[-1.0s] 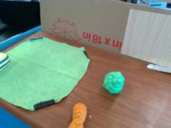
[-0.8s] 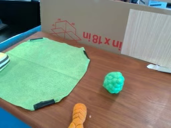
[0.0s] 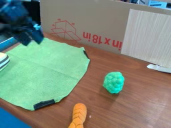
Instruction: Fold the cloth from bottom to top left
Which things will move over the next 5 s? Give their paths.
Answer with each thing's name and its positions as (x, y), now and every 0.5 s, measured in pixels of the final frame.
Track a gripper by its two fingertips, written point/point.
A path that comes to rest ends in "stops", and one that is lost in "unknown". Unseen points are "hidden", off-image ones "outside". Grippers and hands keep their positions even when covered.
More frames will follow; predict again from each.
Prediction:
green cloth: (41, 72) (41, 72) (41, 72) (41, 72) (41, 72) (41, 72) (41, 72) (40, 72) (35, 72) (29, 70) (22, 68)
black robot gripper: (26, 45)/(39, 44) (53, 46)/(70, 45) (74, 48)/(93, 48) (82, 53)/(100, 53) (83, 55)/(100, 56) (82, 58)/(94, 58) (81, 55)/(86, 55) (75, 46)/(78, 46) (54, 43)/(57, 44) (28, 46)/(32, 47) (3, 49)/(6, 51)

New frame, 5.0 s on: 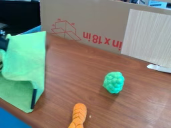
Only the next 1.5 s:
green cloth: (22, 68) (17, 69) (15, 75) (14, 76)

